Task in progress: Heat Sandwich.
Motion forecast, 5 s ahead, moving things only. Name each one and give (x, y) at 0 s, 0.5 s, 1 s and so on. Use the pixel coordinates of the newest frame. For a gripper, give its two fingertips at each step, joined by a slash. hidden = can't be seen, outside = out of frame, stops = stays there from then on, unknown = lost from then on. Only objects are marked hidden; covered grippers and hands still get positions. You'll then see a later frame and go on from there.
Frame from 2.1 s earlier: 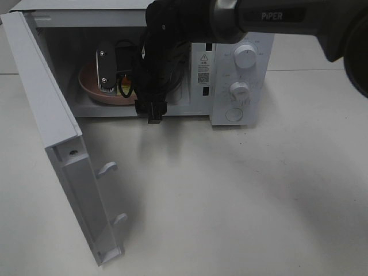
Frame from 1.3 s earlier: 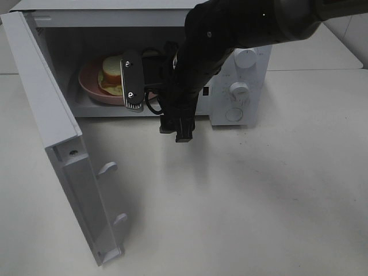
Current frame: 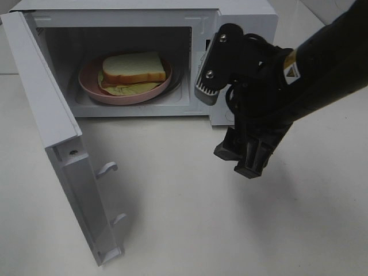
right gripper: (218, 152)/(233, 86) (275, 175)/(316, 124) outside outside outside outside outside outside outside outside outside

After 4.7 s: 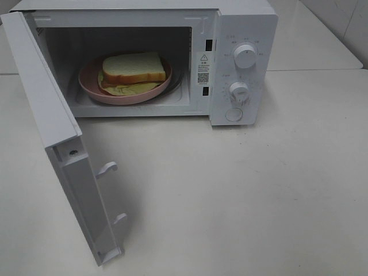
microwave door: (59, 131) (59, 131) (59, 131) (59, 131) (59, 131) (59, 131) (59, 131) (65, 128) (96, 109) (112, 90) (117, 76)
left gripper: outside outside outside outside outside outside outside (25, 89)/(28, 96) (57, 89)/(61, 95) (94, 71)/(98, 76) (130, 54)/(135, 58)

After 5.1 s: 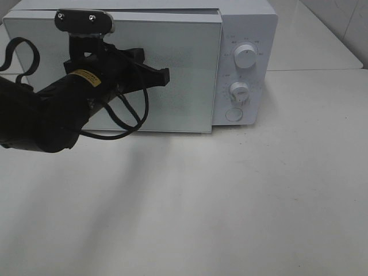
left gripper: (137, 51)/(142, 55) (165, 51)/(170, 54) (171, 52)/(176, 55) (171, 52)/(176, 55) (144, 57)/(149, 60) (142, 87)/(149, 91) (144, 118)/(153, 123) (87, 112)/(98, 116) outside outside outside

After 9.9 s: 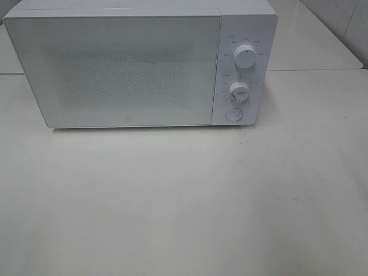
right gripper: outside (355, 75)/(358, 66) (339, 79)/(342, 70) (323, 83)/(327, 75) (306, 89)/(310, 81) (280, 99)/(283, 92) (265, 105)/(269, 99) (255, 103)/(264, 98) (241, 96)/(259, 94) (228, 90)/(254, 89) (224, 89)/(253, 89)

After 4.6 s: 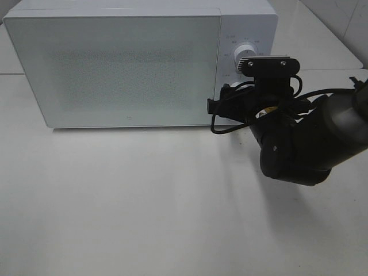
right gripper: (225, 89)/(253, 89) (224, 90)/(253, 90) (223, 91)/(253, 91) (225, 91)/(251, 91) (228, 91)/(249, 91) (231, 89)/(247, 92) (233, 86)/(245, 96) (237, 83)/(241, 98) (241, 82)/(237, 99) stops

